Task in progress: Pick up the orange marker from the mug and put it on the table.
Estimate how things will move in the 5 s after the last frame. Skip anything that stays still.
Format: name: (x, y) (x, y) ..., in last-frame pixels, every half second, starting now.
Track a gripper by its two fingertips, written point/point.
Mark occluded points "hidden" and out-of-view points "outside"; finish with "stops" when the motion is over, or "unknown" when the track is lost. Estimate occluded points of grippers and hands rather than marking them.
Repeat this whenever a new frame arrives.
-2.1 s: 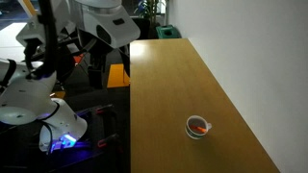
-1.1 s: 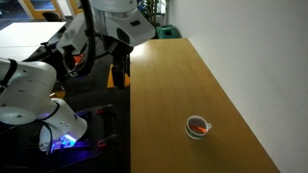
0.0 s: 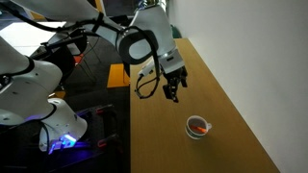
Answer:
gripper: (177, 100)/(185, 86) (181, 106)/(190, 93) (182, 110)/(191, 96) (183, 112)/(193, 101) (187, 115)/(198, 105) (189, 120)/(200, 111) (191, 124)/(201, 116) (194, 125)/(203, 118) (198, 128)/(206, 120) (199, 129)/(207, 122) (201, 131)/(208, 125)

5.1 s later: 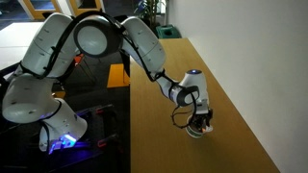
orange marker: (198, 128) (199, 126) (199, 126) (199, 126) (199, 126) (200, 124) (202, 117) (194, 106) (184, 93) (174, 87) (164, 89)
gripper: (201, 131)/(208, 126) (202, 131)/(208, 126) (202, 130)/(207, 126) (202, 129)/(205, 126) (201, 132)/(203, 129) (202, 128)/(204, 126) (206, 120)/(208, 118) (205, 106)/(207, 104) (193, 92)/(194, 90) (179, 88)/(179, 86) (170, 90)/(170, 88)

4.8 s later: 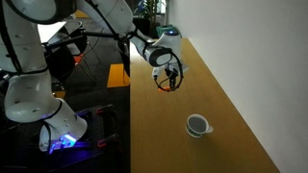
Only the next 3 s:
orange marker: (167, 88) (159, 89) (155, 91) (154, 93) stops
gripper: (173, 90)/(173, 88) (165, 89)/(164, 87) (160, 90)/(158, 88) (158, 91)/(156, 89) (161, 93)/(153, 88) (164, 89)/(155, 84) (169, 84)/(162, 77)

